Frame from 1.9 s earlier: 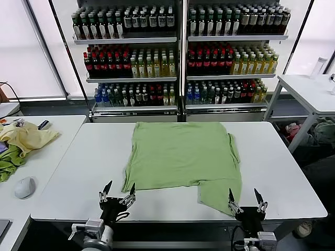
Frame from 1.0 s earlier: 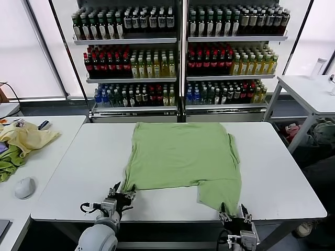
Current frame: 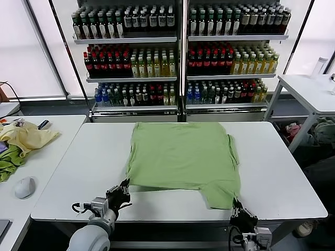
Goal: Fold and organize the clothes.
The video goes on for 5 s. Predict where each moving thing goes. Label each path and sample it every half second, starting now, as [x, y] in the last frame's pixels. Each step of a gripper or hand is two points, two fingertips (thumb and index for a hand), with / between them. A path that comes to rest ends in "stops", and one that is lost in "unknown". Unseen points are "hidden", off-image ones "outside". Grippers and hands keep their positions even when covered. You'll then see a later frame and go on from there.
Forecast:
green polo shirt: [184, 158] [183, 154] [183, 148] [182, 147] [181, 146] [181, 146] [181, 146] [181, 147] [183, 153] [184, 165] [185, 177]
robot's left gripper: [128, 177]/[130, 177] [132, 167]/[133, 167] [135, 157]/[136, 157] [134, 152]/[135, 152] [128, 152]/[134, 153] [122, 159]/[139, 161] [129, 160]/[139, 161] [133, 162]/[135, 162] [128, 171]/[130, 171] [124, 193]/[125, 194] [113, 195]/[125, 198]
robot's right gripper: [238, 193]/[236, 193] [240, 171]/[238, 171] [238, 154]/[236, 154] [232, 148]/[230, 148] [235, 149]/[225, 151] [247, 161]/[227, 163] [235, 165]/[224, 166] [230, 169]/[228, 169] [234, 179]/[232, 180] [244, 193]/[240, 194] [257, 182]/[239, 186]

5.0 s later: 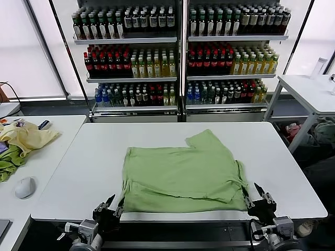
green polo shirt: [185, 177] [185, 177] [185, 177] [185, 177] [185, 176] [185, 176] [184, 175] [184, 175] [186, 177] [185, 187] [185, 187]
gray handheld controller: hidden [332, 92] [324, 92] [321, 95] [320, 99] [321, 99] [328, 93] [333, 88] [334, 97] [333, 108] hidden
human hand: outside [334, 88]/[323, 101] [334, 89]/[313, 100] [332, 90]/[309, 104] [331, 93]/[310, 108] [330, 95]/[313, 110] [332, 96]/[322, 106] [334, 97]/[330, 102] outside outside outside
robot's left gripper: [113, 195]/[125, 198] [112, 174]/[132, 178] [119, 150]/[137, 152] [120, 147]/[137, 148] [127, 149]/[139, 150] [133, 152]/[135, 152] [132, 148]/[133, 147] [131, 145]/[132, 145] [132, 155]/[133, 155] [133, 169]/[135, 170] [125, 169]/[137, 171]
robot's right gripper: [257, 182]/[239, 186] [245, 158]/[225, 160] [231, 140]/[213, 142] [224, 136]/[207, 137] [217, 139]/[204, 140] [212, 142]/[207, 143] [212, 138]/[210, 138] [218, 134]/[217, 134] [230, 147]/[229, 147] [231, 165]/[230, 165] [238, 172]/[226, 173]

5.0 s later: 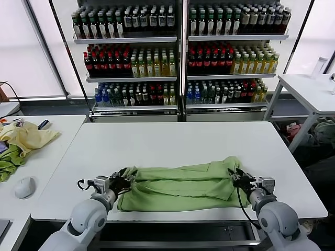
green polo shirt: [185, 187] [185, 187] [186, 187] [176, 187] [146, 184] [128, 178] [140, 180] [143, 181] [147, 181] stops
gray handheld controller: hidden hidden hidden hidden [319, 86] hidden hidden hidden [329, 105] [332, 117] [331, 118]
human hand: outside outside outside outside [330, 80]/[306, 98] outside outside outside [334, 101]/[322, 115] [334, 113]/[326, 126] [332, 117]/[327, 129]
robot's left gripper: [125, 169]/[137, 171] [114, 175]/[134, 175] [122, 183]/[133, 181] [123, 181]/[124, 180] [77, 161]/[79, 160] [93, 147]/[95, 147] [141, 152]/[142, 151] [166, 160]/[171, 158] [145, 161]/[160, 155] [114, 173]/[131, 169] [122, 177]/[138, 174]
robot's right gripper: [238, 172]/[227, 172] [242, 174]/[222, 175] [244, 172]/[224, 173] [246, 170]/[226, 171] [247, 168]/[227, 169] [248, 168]/[227, 170] [249, 169]/[229, 171] [249, 169]/[229, 171] [246, 171]/[226, 172] [245, 171]/[225, 172] [249, 170]/[228, 172]

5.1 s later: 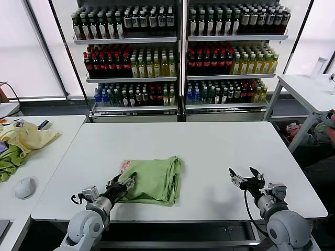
green polo shirt: [147, 181] [146, 180] [145, 178] [104, 165] [97, 157] [119, 159] [142, 160] [164, 161] [164, 161] [163, 160] [175, 155]
gray handheld controller: [330, 119] [326, 117] [322, 115] [320, 74] hidden hidden hidden hidden hidden hidden hidden
human hand: [332, 117]/[327, 130] [322, 119]/[322, 129] [312, 120]/[318, 129] [318, 77]/[311, 90] outside outside outside outside outside outside outside
robot's left gripper: [123, 177]/[137, 175] [130, 177]/[133, 175] [126, 168]/[127, 167] [84, 151]/[84, 150] [97, 142]/[98, 141] [155, 147]/[157, 147] [183, 147]/[194, 148] [151, 145]/[171, 145] [119, 154]/[141, 154] [113, 161]/[135, 161] [113, 162]/[135, 162]
robot's right gripper: [249, 170]/[229, 172] [250, 169]/[229, 171] [252, 168]/[231, 169] [250, 166]/[230, 166] [249, 166]/[228, 167] [254, 166]/[233, 166] [254, 163]/[233, 163] [226, 161]/[207, 161] [197, 159]/[179, 159] [188, 159]/[179, 159] [196, 151]/[195, 151]

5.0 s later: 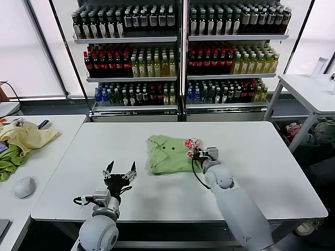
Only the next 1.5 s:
green polo shirt: [175, 155] [187, 153] stops
robot's left gripper: [113, 162]/[135, 162] [117, 163]/[138, 164] [118, 166]/[140, 168] [119, 170]/[142, 172]
robot's right gripper: [196, 151]/[195, 151] [216, 142]/[209, 143] [244, 148]/[225, 151] [260, 157]/[237, 160]

